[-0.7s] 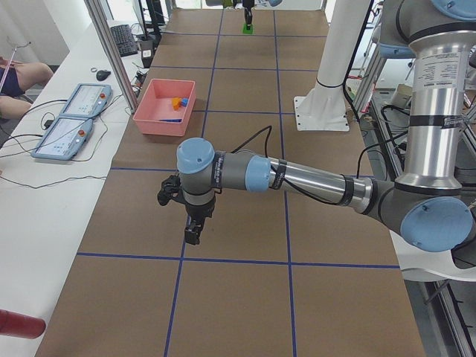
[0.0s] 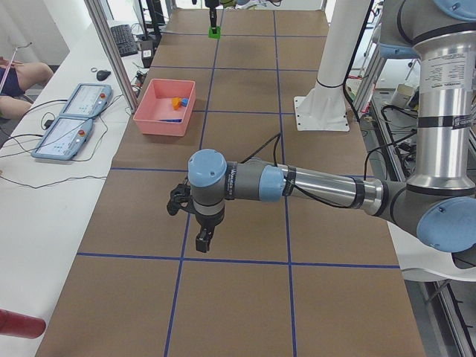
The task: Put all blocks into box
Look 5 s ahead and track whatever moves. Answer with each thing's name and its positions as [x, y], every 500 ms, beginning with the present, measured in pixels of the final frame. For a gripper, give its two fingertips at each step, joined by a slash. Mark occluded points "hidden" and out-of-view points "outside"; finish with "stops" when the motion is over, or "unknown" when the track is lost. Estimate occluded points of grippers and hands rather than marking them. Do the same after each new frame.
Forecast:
green block: [214, 33] [193, 47] [177, 64] [172, 84] [172, 101] [176, 112] stops
robot's left gripper: [206, 248]/[216, 223] [208, 249]/[218, 223] [208, 249]/[218, 223] [209, 249]/[218, 223] [208, 249]/[218, 223] [209, 250]/[218, 224] [212, 257]/[221, 230] [211, 252]/[219, 226] [215, 249]/[222, 222] stops
robot's right gripper: [215, 33]/[215, 31] [192, 47]/[193, 44] [174, 66]/[176, 62] [168, 89]/[170, 85] [170, 97]/[172, 92] [168, 98]/[173, 88] [166, 91]/[171, 81] [170, 61]/[176, 53] [192, 31]/[195, 24] [211, 8]/[212, 2] [229, 2]/outside

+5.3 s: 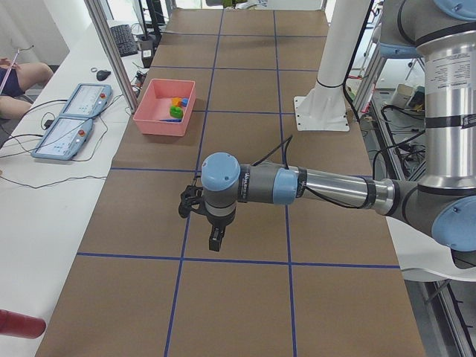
robot's right gripper: [234, 4]/outside [237, 8]/[237, 1] [238, 10]/[238, 3] stops

